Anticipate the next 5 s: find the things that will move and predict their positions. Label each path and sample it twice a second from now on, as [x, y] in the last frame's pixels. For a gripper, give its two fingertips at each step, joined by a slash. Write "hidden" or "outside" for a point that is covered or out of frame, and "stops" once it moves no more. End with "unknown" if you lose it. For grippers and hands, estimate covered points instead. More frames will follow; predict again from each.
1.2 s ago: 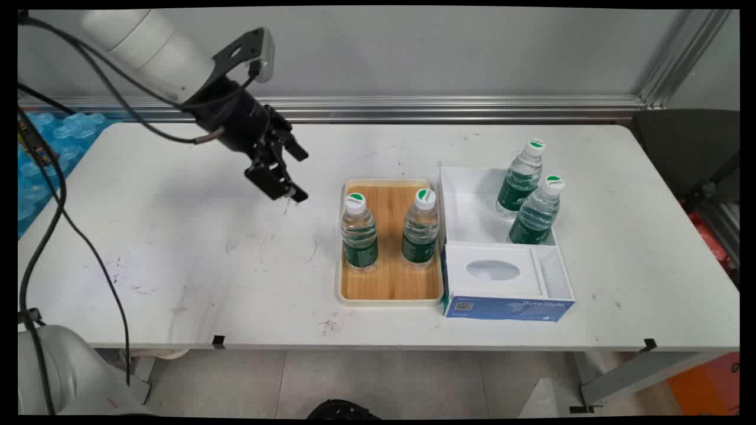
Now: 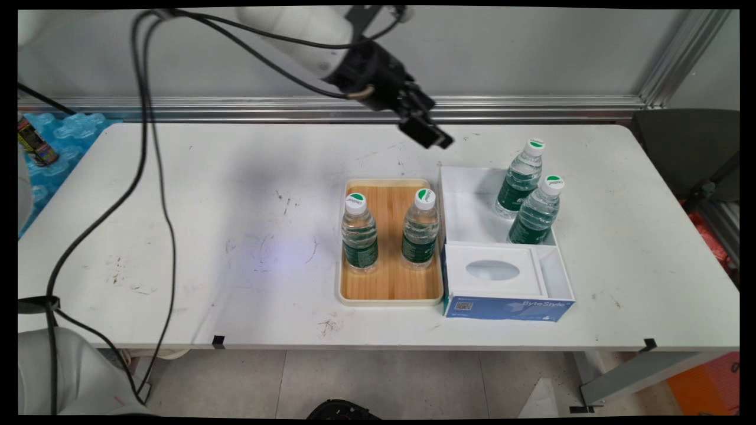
water bottle with green label: [536, 215] [536, 215] [536, 215] [536, 215] [536, 215] [537, 214] [537, 211] [533, 199] [529, 187] [498, 171] [456, 154]
gripper: [448, 143]/[431, 105] [497, 164]/[476, 126] [525, 187]/[505, 148] [545, 203]/[524, 165] [555, 212]/[535, 175] [560, 216]/[541, 183] [561, 213]/[545, 187] [558, 200]/[542, 174] [555, 187]/[539, 162] [522, 171]/[508, 146] [479, 154]/[467, 129]

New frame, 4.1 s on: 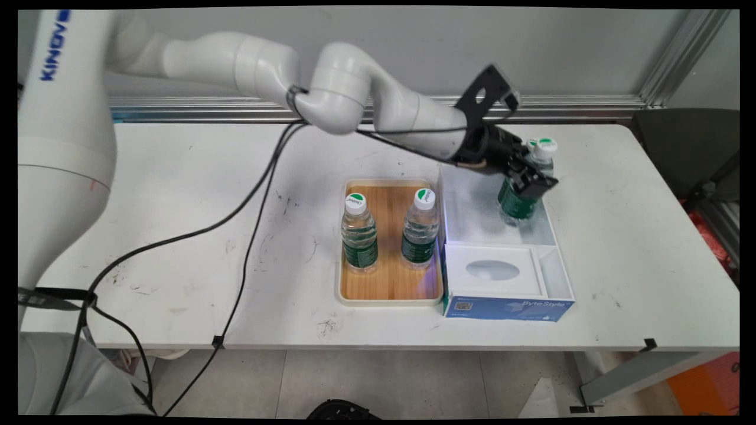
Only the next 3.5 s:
water bottle with green label: [528, 184] [487, 167] [445, 150] [409, 138] [392, 151] [395, 163] [402, 172] [412, 176]
gripper: [554, 183]/[539, 158] [511, 167]/[497, 141] [468, 150]/[456, 124] [430, 139]/[419, 113] [411, 151]/[402, 124] [413, 163]/[403, 136] [420, 172]/[411, 144] [429, 176]/[419, 148]

